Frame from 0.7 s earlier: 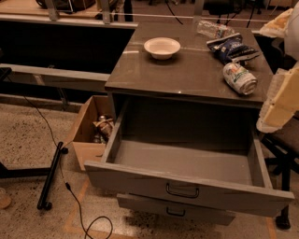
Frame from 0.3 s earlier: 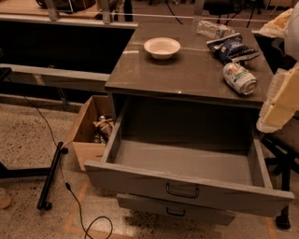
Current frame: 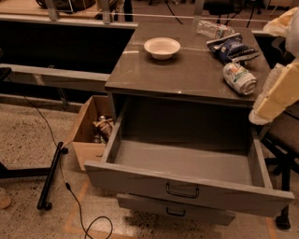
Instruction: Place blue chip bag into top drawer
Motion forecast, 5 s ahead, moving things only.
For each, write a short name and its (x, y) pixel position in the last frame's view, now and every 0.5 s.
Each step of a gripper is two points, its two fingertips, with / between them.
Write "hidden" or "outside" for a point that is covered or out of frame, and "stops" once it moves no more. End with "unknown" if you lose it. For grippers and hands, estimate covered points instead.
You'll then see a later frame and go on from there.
robot gripper: (255, 119)/(265, 29) (247, 88)/(280, 30) (239, 72)/(269, 38) (230, 64)/(244, 50) (229, 57)/(237, 52) (233, 50)/(238, 49) (236, 43)/(240, 45) (232, 48)/(236, 49) (232, 49)/(235, 50) (234, 50)/(236, 50) (237, 47)/(239, 47)

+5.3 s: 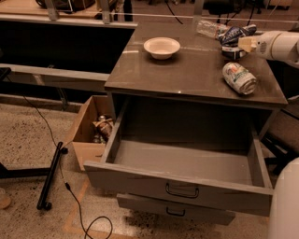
blue chip bag: (236, 42) (225, 42) (212, 51) (204, 61) (205, 76) (205, 91) (203, 113) (195, 133) (191, 152) (193, 155) (195, 158)
robot gripper: (239, 43)/(241, 43) (230, 41)/(232, 42) (219, 49)/(220, 50) (213, 58)/(214, 60) (213, 73)/(215, 75) (214, 87)/(215, 89) (213, 108)/(215, 110) (204, 129)/(206, 130) (198, 148)/(200, 149) (196, 138)/(199, 140) (194, 129)/(197, 132)

